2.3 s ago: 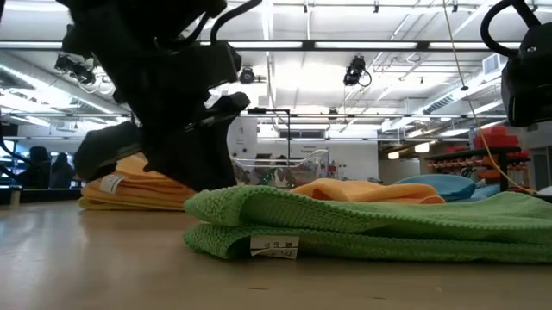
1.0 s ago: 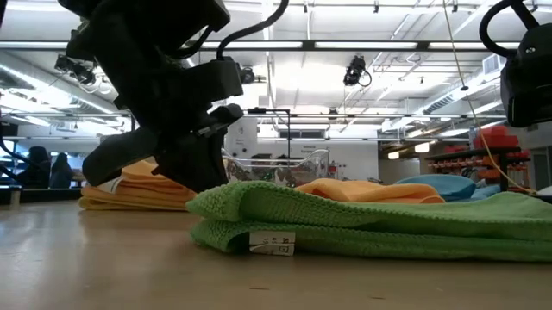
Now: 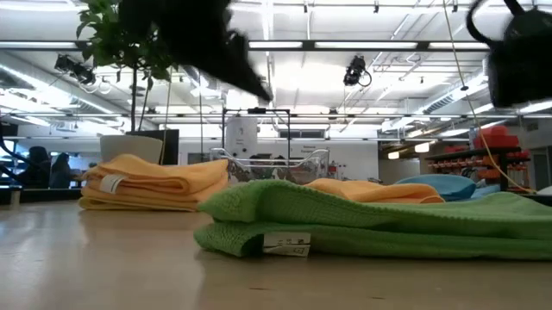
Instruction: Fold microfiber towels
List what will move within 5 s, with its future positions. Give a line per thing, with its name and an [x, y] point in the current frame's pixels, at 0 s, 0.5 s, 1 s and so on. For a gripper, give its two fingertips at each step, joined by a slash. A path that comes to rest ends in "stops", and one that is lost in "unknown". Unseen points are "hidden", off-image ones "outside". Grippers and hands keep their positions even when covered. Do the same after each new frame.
green microfiber towel: [385, 222] [385, 222] [385, 222] [387, 222] [406, 210] [416, 201] [398, 203] [354, 206] [322, 206] [305, 205] [302, 205]
robot's left gripper: [264, 106]/[254, 104] [273, 175]/[264, 163] [251, 210]/[244, 202] [267, 126]/[265, 111] [268, 165]/[270, 155] [302, 173]/[307, 165] [249, 115]/[247, 110] [139, 104]/[135, 103] [120, 102]/[117, 101] [124, 95]/[120, 93] [163, 93]/[159, 92]
robot's right gripper: outside [521, 164]/[529, 172] [512, 205]/[543, 224] [487, 208]/[504, 226] [529, 181]/[530, 181] [449, 130]/[450, 131] [351, 130]/[352, 130] [249, 170]/[249, 170] [211, 176]/[215, 179] [192, 130]/[229, 159] [356, 98]/[402, 127]

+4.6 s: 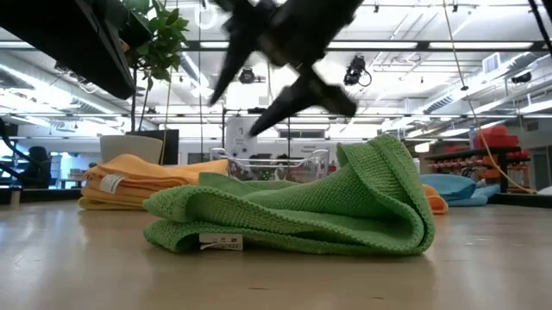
green microfiber towel: [302, 205] [302, 205] [302, 205] [302, 205] [301, 207] [299, 211] [316, 217] [362, 226] [397, 227] stops
robot's left gripper: [125, 93]/[121, 92] [179, 88]/[176, 86] [207, 86]/[206, 85] [201, 92]/[201, 91] [198, 97]/[196, 96] [192, 105]/[190, 104] [211, 117]/[211, 117] [214, 201]/[214, 202] [148, 133]/[147, 132] [225, 107]/[204, 108] [293, 150]/[211, 188]
robot's right gripper: [207, 106]/[245, 137] [359, 128]/[408, 156] [329, 146]/[377, 171] [339, 172]/[357, 181] [273, 105]/[275, 107] [230, 73]/[257, 115] [337, 116]/[355, 146] [393, 260]/[393, 260] [530, 174]/[530, 173] outside outside

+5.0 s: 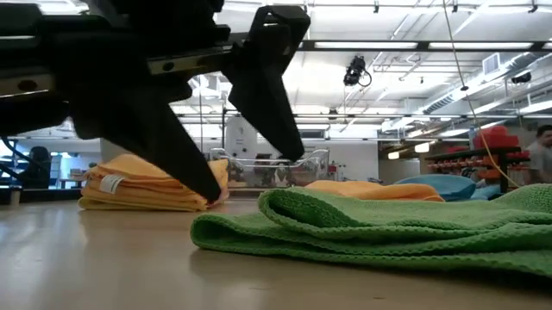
green microfiber towel: [397, 227] [397, 229] [397, 228] [391, 219] [388, 215] [394, 213] [404, 209] [413, 205] [411, 212] [408, 220] [405, 227]
robot's left gripper: [291, 152]/[206, 190] [304, 174]/[254, 201] [286, 202]/[270, 211] [307, 132]/[304, 133] [313, 123]/[312, 123] [309, 129]/[306, 129] [317, 70]/[317, 70] [239, 147]/[237, 147] [219, 181]/[206, 184] [273, 78]/[248, 58] [273, 212]/[272, 212]
robot's right gripper: outside outside outside outside outside outside outside outside outside outside/[549, 55] outside

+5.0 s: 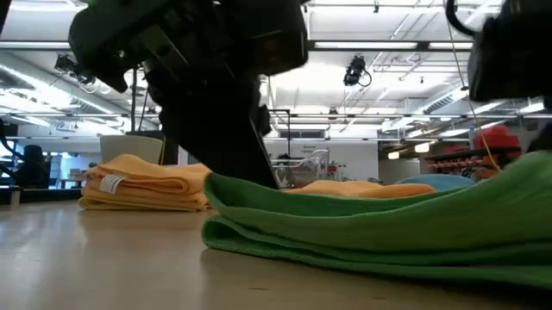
green microfiber towel: [405, 227] [405, 219] [405, 216] [387, 224] [375, 229] [387, 229] [407, 228] [418, 227] stops
robot's left gripper: [274, 206]/[273, 205] [364, 124]/[366, 119] [306, 158]/[306, 157] [243, 223]/[243, 223] [253, 163]/[252, 161] [273, 174]/[273, 174] [242, 220]/[242, 220] [285, 148]/[287, 146] [390, 101]/[393, 97] [406, 127]/[418, 112] [452, 155]/[463, 149]
robot's right gripper: outside [454, 206]/[454, 206] [519, 124]/[519, 124] [546, 247]/[546, 247] [475, 149]/[475, 149] [488, 177]/[488, 177] [523, 228]/[523, 228] [519, 166]/[518, 166] [503, 197]/[503, 197] [491, 181]/[492, 182] [493, 179]/[494, 180]

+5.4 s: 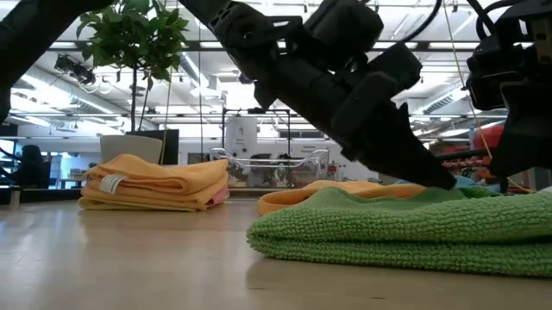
green microfiber towel: [418, 227] [418, 214] [413, 204] [405, 203] [401, 199] [397, 194] [385, 194] [371, 196] [381, 199] [390, 201] [398, 211]
robot's left gripper: [443, 184]/[449, 182] [449, 185]/[452, 184] [363, 89]/[363, 89] [304, 83]/[303, 82] [311, 88]/[310, 87] [343, 63]/[342, 62] [343, 48]/[342, 47] [328, 65]/[327, 63] [328, 71]/[328, 70] [344, 99]/[343, 98] [346, 128]/[345, 127]
robot's right gripper: [493, 177]/[494, 179] [494, 178]/[494, 180] [440, 167]/[450, 185] [372, 172]/[380, 185] [338, 174]/[342, 181] [312, 144]/[312, 145] [268, 122]/[268, 122] [258, 139]/[259, 143] [315, 137]/[318, 160] [446, 82]/[432, 108] [424, 149]/[423, 150]

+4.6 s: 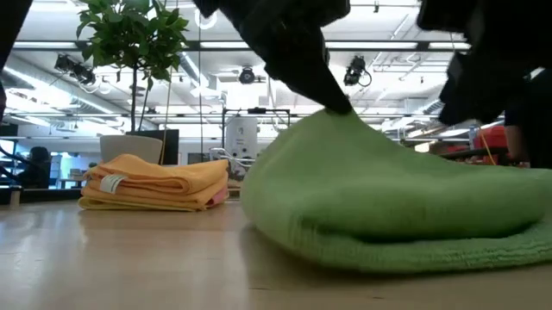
green microfiber towel: [392, 201] [399, 214] [405, 226] [405, 226] [405, 226] [400, 231] [397, 237] [397, 241] [397, 241] [379, 231] [379, 231]
robot's left gripper: [345, 108]/[345, 107] [345, 142]/[344, 142] [357, 163]/[357, 165] [321, 101]/[313, 82] [349, 140]/[346, 133] [347, 291]/[347, 292] outside outside outside [273, 192]/[261, 187] [273, 193]/[260, 188]
robot's right gripper: [449, 109]/[440, 124] [434, 191]/[433, 191] [495, 230]/[494, 230] [462, 165]/[462, 165] [446, 205]/[446, 205] [408, 204]/[408, 204] [403, 213]/[403, 213] [440, 198]/[440, 198] [427, 177]/[427, 177] [355, 169]/[365, 185] [333, 170]/[350, 193]

